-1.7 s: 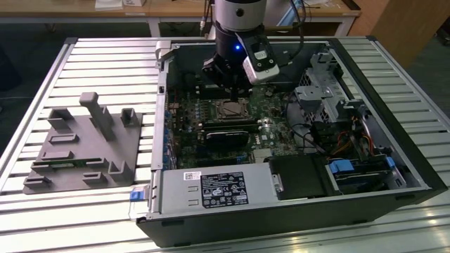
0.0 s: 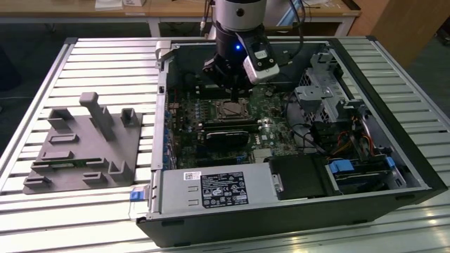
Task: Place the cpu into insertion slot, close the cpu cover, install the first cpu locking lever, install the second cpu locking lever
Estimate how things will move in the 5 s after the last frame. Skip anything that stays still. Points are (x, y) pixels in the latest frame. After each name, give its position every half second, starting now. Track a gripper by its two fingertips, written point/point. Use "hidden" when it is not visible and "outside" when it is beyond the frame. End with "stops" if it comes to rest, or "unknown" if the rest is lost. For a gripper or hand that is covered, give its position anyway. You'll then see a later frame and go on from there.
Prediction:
gripper: (235, 104)/(235, 104) (235, 104)/(235, 104) (235, 105)/(235, 105) (235, 106)/(235, 106) (235, 107)/(235, 107) (234, 105)/(234, 105) (234, 108)/(234, 108) (234, 109)/(234, 109) (234, 110)/(234, 110) (234, 110)/(234, 110) (233, 114)/(233, 114)

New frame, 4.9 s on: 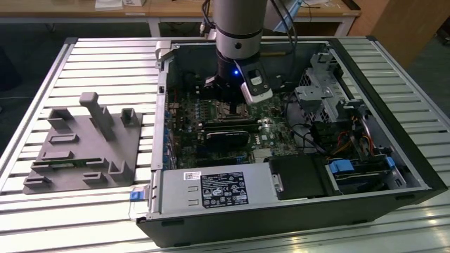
gripper: (233, 113)/(233, 113) (233, 115)/(233, 115) (232, 116)/(232, 116) (232, 117)/(232, 117) (232, 118)/(231, 118) (230, 119)/(230, 119) (228, 120)/(228, 120) (226, 121)/(226, 121) (225, 121)/(225, 121) stops

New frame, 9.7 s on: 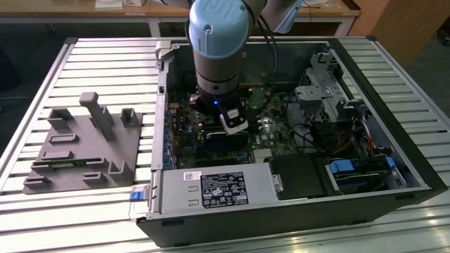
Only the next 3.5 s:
gripper: (218, 122)/(217, 122) (218, 118)/(218, 118) (218, 116)/(218, 115) (221, 118)/(221, 118) (227, 118)/(226, 118) (229, 118)/(229, 118) (230, 116)/(229, 116) (230, 114)/(230, 113)

